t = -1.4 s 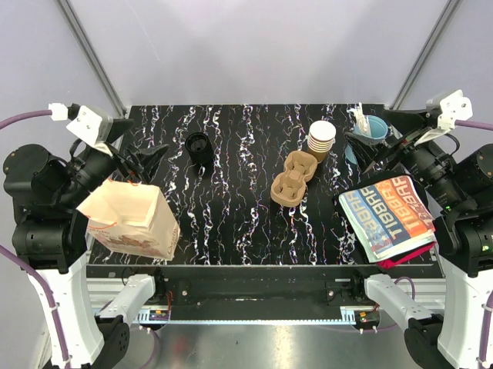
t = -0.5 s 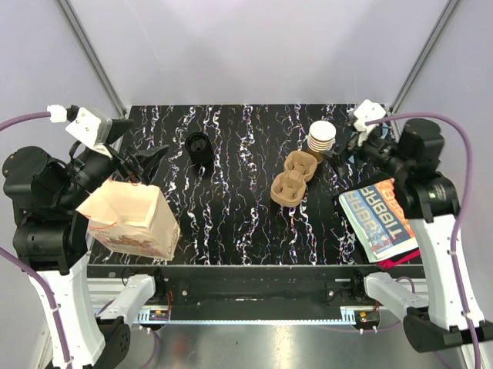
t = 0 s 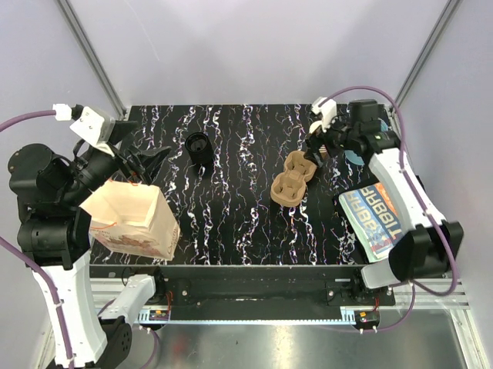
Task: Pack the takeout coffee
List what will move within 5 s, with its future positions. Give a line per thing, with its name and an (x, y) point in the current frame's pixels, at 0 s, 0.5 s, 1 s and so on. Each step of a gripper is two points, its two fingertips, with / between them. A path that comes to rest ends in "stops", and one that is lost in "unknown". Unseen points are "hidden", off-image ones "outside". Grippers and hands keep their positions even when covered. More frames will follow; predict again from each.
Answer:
brown pulp cup carrier: (293, 178) (293, 178) (293, 178) (293, 178) (293, 178) (294, 173) (294, 167) (296, 169) (298, 172) stops
robot's left gripper: (139, 121)/(170, 143) (144, 121)/(173, 141) (147, 121)/(175, 141) (147, 122)/(175, 142) (147, 123)/(175, 142) (148, 123)/(175, 143) (148, 122)/(175, 142) (148, 122)/(175, 142) (148, 122)/(175, 142) (140, 116)/(170, 142) (133, 130)/(160, 158)
robot's right gripper: (305, 156)/(321, 138) (292, 171)/(303, 154) (293, 180)/(302, 165) (292, 180)/(299, 169) (293, 180)/(298, 172) (294, 178)/(298, 172) (291, 164)/(296, 158) (293, 169)/(300, 164) (294, 175)/(304, 168) (294, 165)/(310, 151) (300, 177)/(314, 159)

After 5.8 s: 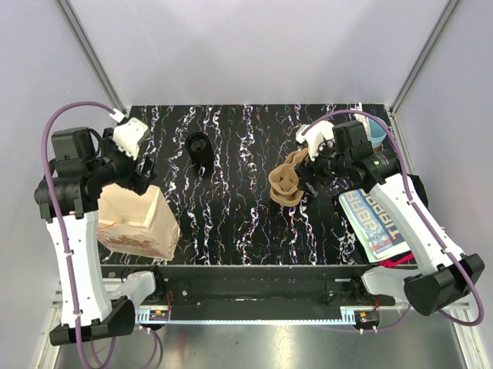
paper bag with orange handles: (132, 219) (132, 219) (132, 219) (135, 218) (156, 204) (175, 195) (188, 196) (196, 195) (205, 193) stops
robot's left gripper: (131, 158)/(155, 173) (120, 152)/(149, 163) (113, 157)/(137, 160) (124, 160)/(124, 160) (144, 156)/(144, 156) (189, 164)/(189, 164) (220, 170)/(220, 170) (233, 175)/(233, 175) (226, 157)/(233, 191) (175, 136)/(199, 166) (159, 144)/(187, 167)
robot's right gripper: (299, 186)/(312, 168) (298, 186)/(311, 167) (298, 187)/(311, 169) (298, 187)/(311, 169) (298, 188)/(311, 170) (298, 185)/(312, 167) (299, 181)/(314, 163) (298, 169)/(313, 154) (294, 171)/(307, 158) (293, 173)/(304, 162) (293, 175)/(303, 165)

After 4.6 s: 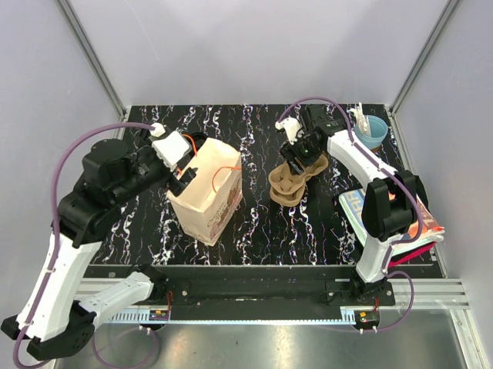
brown pulp cup carrier: (298, 172) (298, 172) (299, 171) (298, 160) (272, 131) (241, 124) (227, 131) (221, 141) (211, 157) (205, 174) (203, 185)
robot's left gripper: (173, 138)/(197, 167) (158, 144)/(186, 167) (155, 144)/(184, 166) (155, 142)/(184, 162) (140, 122)/(174, 138) (147, 121)/(177, 136) (155, 131)/(181, 147) (156, 135)/(170, 142) (167, 144)/(168, 144) stops
robot's right gripper: (293, 173)/(303, 162) (293, 176)/(303, 166) (295, 177)/(301, 170) (296, 165)/(302, 159) (275, 117)/(283, 107) (236, 129)/(241, 118) (225, 135)/(229, 124) (215, 142)/(220, 131) (211, 158)/(214, 146) (205, 177)/(207, 166) (205, 189)/(208, 177)

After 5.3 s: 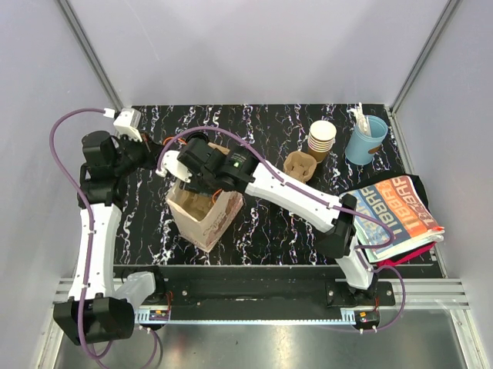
brown pulp cup carrier: (204, 188) (204, 192) (203, 196) (204, 198) (205, 201) (205, 202) (206, 203) stops
robot's right gripper: (207, 189)/(210, 178) (205, 200)/(208, 189) (206, 202)/(209, 191) (208, 204)/(211, 194) (209, 207)/(213, 195) (208, 211)/(215, 190) (203, 203)/(209, 177) (202, 192)/(208, 163) (211, 173)/(219, 139) (231, 186)/(234, 151) (234, 180)/(235, 153)

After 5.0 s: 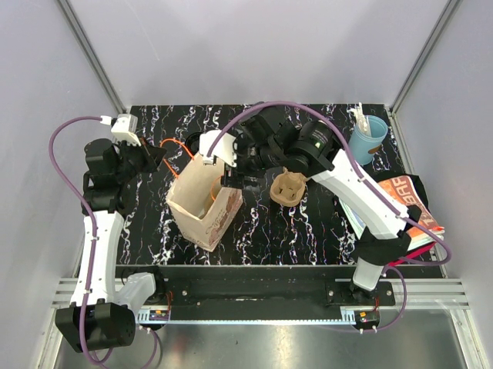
paper bag with orange handles: (206, 198) (199, 183) (188, 155) (206, 168) (198, 169) (200, 168) (200, 168) (200, 168) (200, 168) (197, 167) (204, 175)
brown pulp cup carrier: (210, 204) (201, 188) (184, 162) (203, 181) (203, 183) (204, 182) (204, 182) (204, 182) (204, 182) (200, 180) hidden
robot's left gripper: (166, 149)/(166, 149) (168, 124)/(168, 124) (168, 114)/(168, 114) (172, 112)/(172, 112) (174, 143)/(187, 145) (166, 132)/(185, 136) (156, 125)/(179, 130) (154, 126)/(176, 129) (164, 125)/(165, 125) (170, 116)/(170, 116) (189, 123)/(189, 123)
robot's right gripper: (235, 182)/(236, 153) (226, 157)/(226, 155) (225, 140)/(226, 138) (228, 140)/(229, 136) (231, 155)/(237, 126) (230, 147)/(239, 117) (222, 140)/(227, 110) (219, 136)/(223, 109) (218, 125)/(218, 125) (226, 139)/(226, 139) (247, 176)/(247, 176)

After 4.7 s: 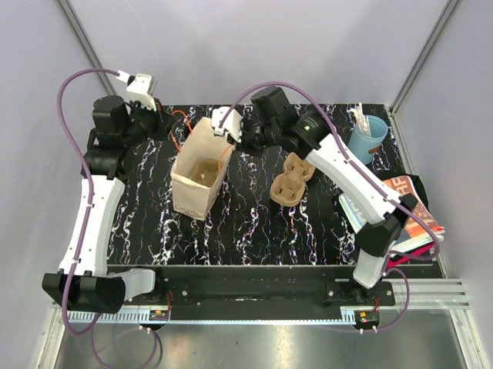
paper bag with orange handles: (200, 168) (208, 180) (215, 191) (222, 202) (222, 202) (226, 204) (241, 220) (233, 219) (232, 210) (212, 175) (227, 193)
brown pulp cup carrier: (200, 181) hidden hidden hidden hidden hidden hidden hidden hidden (200, 159) hidden
robot's left gripper: (176, 117)/(176, 117) (199, 129)/(199, 129) (216, 147)/(216, 147) (228, 177)/(228, 177) (223, 189)/(223, 189) (215, 158)/(215, 158) (203, 155)/(203, 155) (200, 149)/(200, 149) (191, 145)/(191, 145) (186, 125)/(186, 125) (193, 141)/(193, 141)
robot's right gripper: (235, 148)/(235, 148) (251, 196)/(251, 196) (262, 223)/(262, 223) (273, 246)/(273, 246) (268, 244)/(268, 244) (239, 173)/(239, 173) (232, 174)/(232, 174) (232, 166)/(232, 166) (229, 180)/(229, 180) (232, 176)/(232, 176) (234, 177)/(234, 177)

